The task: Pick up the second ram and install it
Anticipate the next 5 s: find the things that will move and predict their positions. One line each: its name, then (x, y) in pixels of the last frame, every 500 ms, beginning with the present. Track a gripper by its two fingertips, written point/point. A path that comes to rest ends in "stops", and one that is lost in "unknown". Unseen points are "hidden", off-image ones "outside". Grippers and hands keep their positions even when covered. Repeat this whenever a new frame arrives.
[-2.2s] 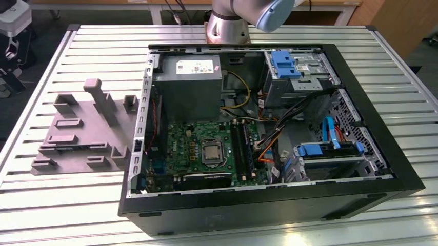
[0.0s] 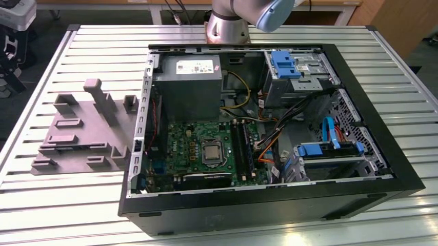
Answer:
gripper: (24, 95)/(24, 96) (24, 96)/(24, 96) (24, 96)/(24, 96) (24, 97)/(24, 97) (24, 98)/(24, 98) (26, 97)/(22, 101) (30, 92)/(18, 106) (33, 93)/(20, 110) (34, 97)/(23, 113) (37, 100)/(26, 117) (40, 104)/(30, 120)

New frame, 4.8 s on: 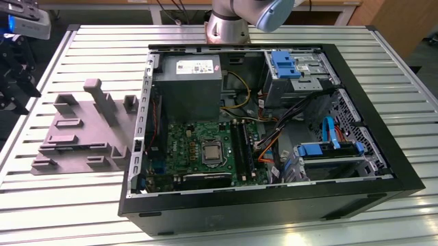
gripper: (39, 102)/(28, 119) (41, 106)/(31, 123) (43, 109)/(34, 126) (45, 113)/(36, 129) (47, 116)/(39, 132) (49, 119)/(42, 135) (52, 120)/(44, 136) (53, 122)/(46, 139) stops

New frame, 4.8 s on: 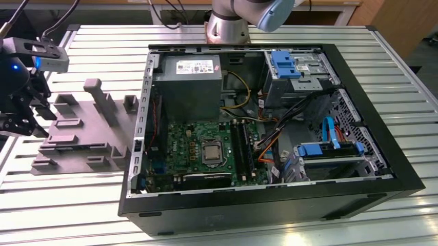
gripper: (54, 124)/(47, 140) (54, 124)/(47, 140) (55, 124)/(48, 140) (55, 125)/(48, 141) (55, 125)/(49, 141) (56, 125)/(49, 141) (56, 126)/(50, 143) (58, 130)/(52, 146) (60, 132)/(54, 148) stops

